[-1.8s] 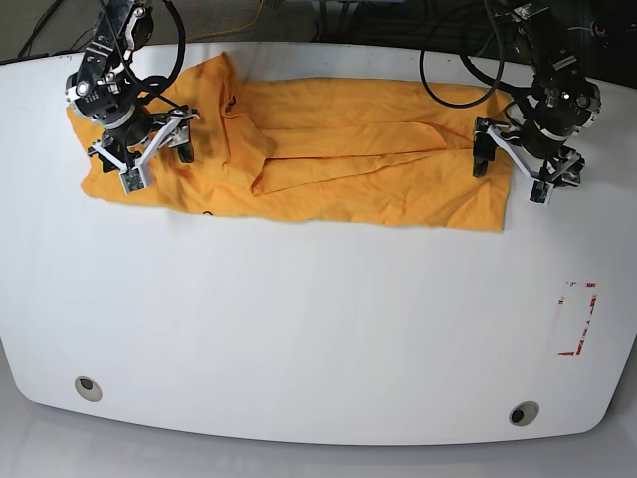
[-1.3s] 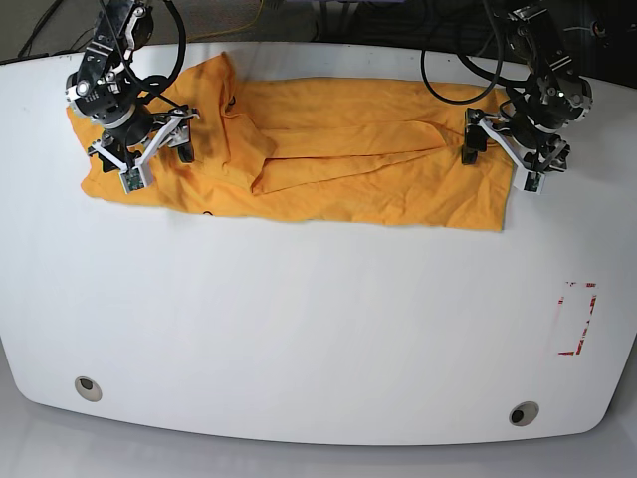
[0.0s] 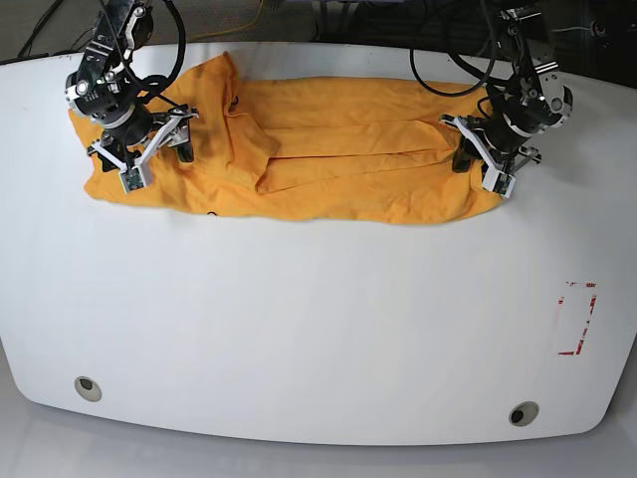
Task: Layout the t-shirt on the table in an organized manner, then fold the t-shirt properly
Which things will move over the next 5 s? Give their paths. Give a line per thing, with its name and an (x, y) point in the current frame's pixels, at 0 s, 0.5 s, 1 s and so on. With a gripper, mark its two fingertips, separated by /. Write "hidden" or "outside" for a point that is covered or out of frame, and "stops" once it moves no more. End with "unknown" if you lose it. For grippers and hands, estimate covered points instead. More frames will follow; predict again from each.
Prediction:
orange t-shirt: (291, 147) (292, 152) (269, 153) (238, 156) (235, 157) (237, 157) (243, 156) (268, 165) (284, 174) (285, 179) (271, 179)
robot's left gripper: (462, 173)/(455, 170) (467, 185)/(463, 183) (401, 186)/(398, 183) (347, 187)/(344, 184) (362, 194)/(359, 191) (375, 196)/(372, 192) (395, 200)/(392, 197) (427, 207)/(423, 203) (446, 221)/(443, 218) (411, 233)/(407, 231) (361, 228)/(357, 225)
robot's right gripper: (187, 163)/(149, 174) (186, 164)/(149, 175) (186, 164)/(148, 175) (187, 160)/(150, 170) (116, 174)/(110, 174) (108, 142)/(107, 142) (105, 145)/(104, 145) (141, 155)/(141, 155) (184, 159)/(184, 159) (195, 160)/(195, 160) (195, 160)/(195, 160)

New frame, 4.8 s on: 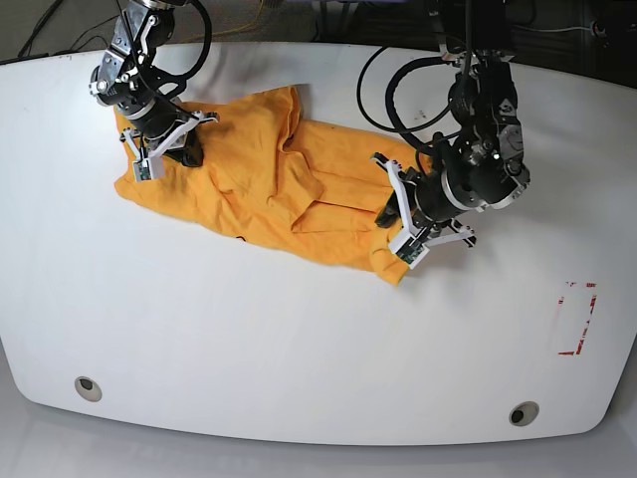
orange t-shirt: (276, 178) (263, 179) (257, 178) (257, 178) (257, 180) stops
robot's left gripper: (382, 229)/(378, 226) (337, 220)/(333, 217) (306, 206)/(303, 202) (287, 199)/(284, 195) (281, 213)/(279, 209) (262, 216)/(255, 207) (251, 211)/(244, 200) (239, 232)/(221, 193) (265, 256)/(250, 211) (307, 234)/(304, 226) (301, 214)/(300, 212)

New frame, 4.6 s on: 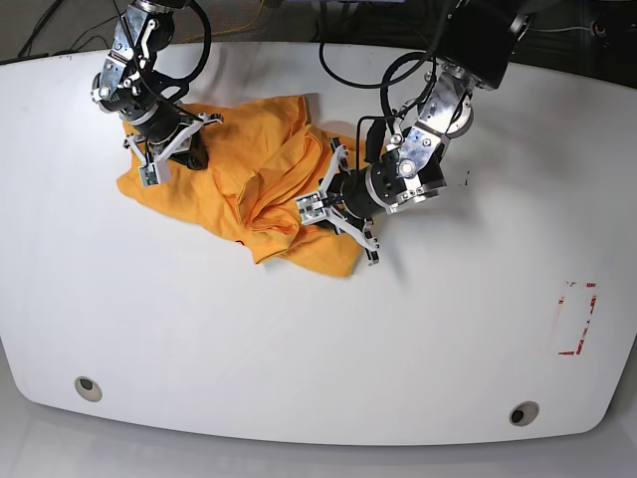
orange t-shirt: (258, 184) (259, 184) (264, 185) (264, 186) (265, 186) (265, 186) (271, 187) (284, 189) (284, 189) (286, 190) (290, 190)
robot's left gripper: (310, 225)/(309, 222) (291, 217)/(290, 214) (234, 220)/(234, 217) (215, 212)/(214, 209) (296, 266)/(294, 263) (329, 233)/(327, 230) (351, 224)/(349, 222) (370, 220)/(368, 218) (370, 218)/(368, 217) (380, 221)/(378, 219) (383, 222)/(382, 221)
robot's right gripper: (201, 163)/(201, 163) (202, 164)/(202, 164) (202, 164)/(201, 164) (202, 164)/(202, 164) (202, 167)/(202, 167) (202, 167)/(202, 167) (199, 168)/(199, 168) (177, 196)/(177, 196) (254, 229)/(254, 229) (330, 202)/(330, 202) (317, 162)/(317, 162)

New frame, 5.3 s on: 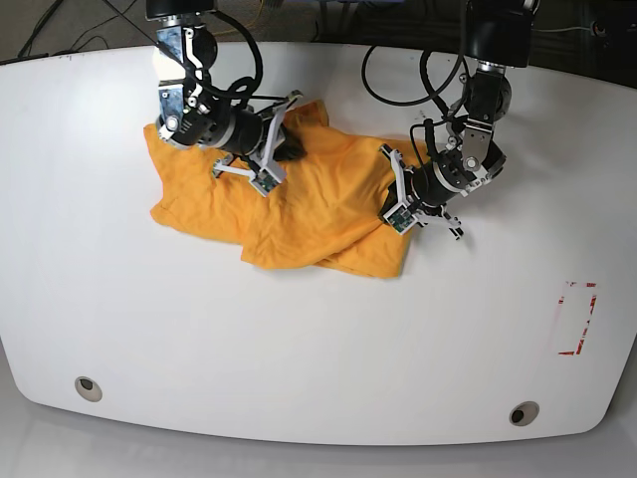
orange t-shirt: (292, 190) (301, 194) (311, 197) (315, 198) stops
robot's left gripper: (388, 222)/(387, 220) (409, 227)/(408, 225) (406, 234)/(404, 232) (407, 232)/(405, 230) (408, 233)/(406, 232) (409, 233)/(407, 231) (408, 232)/(406, 230) (408, 231)/(406, 229) (408, 231)/(406, 229) (407, 231)/(406, 229) (407, 225)/(405, 224)
robot's right gripper: (294, 157)/(294, 157) (271, 174)/(271, 174) (292, 236)/(292, 237) (333, 265)/(333, 265) (283, 239)/(282, 239) (245, 259)/(244, 260) (186, 237)/(146, 242) (170, 218)/(137, 211) (183, 191)/(156, 183) (205, 190)/(178, 183) (230, 195)/(202, 190)

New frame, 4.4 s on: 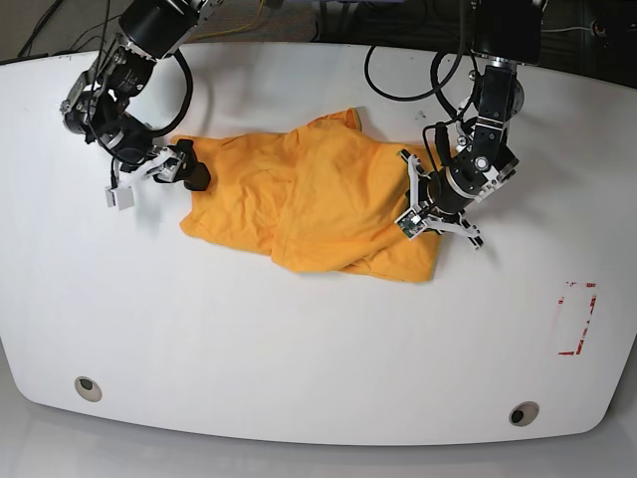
orange t-shirt: (315, 198) (318, 199) (321, 200) (324, 200) (327, 199) (322, 198) (318, 197) (318, 197) (318, 200) (333, 204) (357, 206)
robot's left gripper: (407, 231)/(406, 229) (407, 226)/(405, 224) (406, 222)/(405, 220) (407, 217)/(405, 215) (403, 216)/(401, 214) (402, 238)/(400, 236) (435, 248)/(434, 246) (424, 238)/(422, 236) (422, 222)/(420, 220) stops
robot's right gripper: (199, 189)/(172, 181) (224, 193)/(196, 188) (252, 199)/(223, 198) (241, 211)/(229, 210) (244, 206)/(242, 206) (230, 203)/(229, 203) (222, 203)/(220, 203) (222, 203)/(220, 203) (212, 213)/(210, 213) (228, 230)/(226, 231) (307, 235)/(305, 236)

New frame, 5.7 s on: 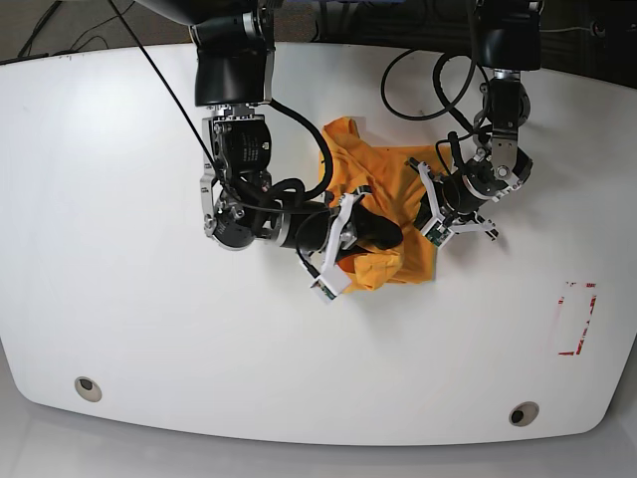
orange t-shirt: (382, 209) (389, 212) (396, 214) (379, 213) (380, 213) (381, 212) (377, 207) stops
robot's left gripper: (417, 222)/(415, 221) (419, 223)/(418, 222) (423, 225)/(422, 223) (417, 222)/(415, 220) (415, 220)/(414, 219) (411, 213)/(409, 212) (410, 209)/(408, 208) (412, 220)/(410, 218) (426, 227)/(424, 225) (469, 242)/(467, 241) (473, 287)/(471, 286)
robot's right gripper: (392, 245)/(390, 246) (426, 241)/(424, 243) (429, 245)/(428, 247) (383, 267)/(382, 269) (390, 270)/(388, 272) (418, 259)/(416, 260) (428, 242)/(417, 250) (430, 228)/(408, 246) (412, 271)/(385, 289) (385, 290)/(358, 307) (350, 294)/(325, 309)

